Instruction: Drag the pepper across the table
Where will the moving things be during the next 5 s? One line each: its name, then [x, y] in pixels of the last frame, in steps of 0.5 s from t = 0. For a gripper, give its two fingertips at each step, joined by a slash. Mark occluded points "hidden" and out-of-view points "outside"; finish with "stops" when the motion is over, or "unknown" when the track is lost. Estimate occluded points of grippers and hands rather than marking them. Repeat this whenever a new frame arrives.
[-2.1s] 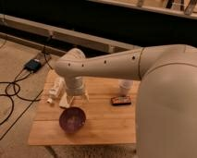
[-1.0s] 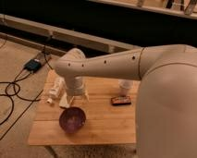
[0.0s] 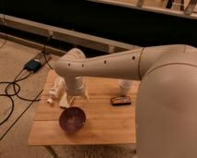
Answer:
robot's right gripper: [70, 105]/[89, 103] [70, 105]/[89, 102] [76, 101]/[95, 100] [87, 101]/[105, 102] [96, 105]/[114, 107] [108, 109]/[126, 112] [119, 114]/[136, 117] [121, 115]/[138, 118] [120, 115]/[138, 118] [123, 119]/[140, 124] [130, 125]/[148, 133]

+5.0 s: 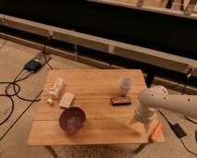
orange pepper: [156, 132] [156, 132] [156, 132] [156, 132] [156, 132] [155, 131] [154, 132] [153, 138] [156, 145] [159, 151] [161, 152]
robot's right gripper: [130, 125]/[148, 133] [139, 131]/[157, 141] [141, 134]/[159, 144] [142, 138]/[161, 149] [145, 141]/[158, 149] [151, 145]/[152, 145] [152, 149]/[153, 150] outside outside outside outside

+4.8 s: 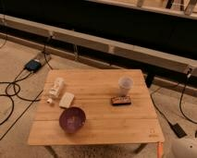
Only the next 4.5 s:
robot's right gripper: outside outside outside [147, 155]/outside stops

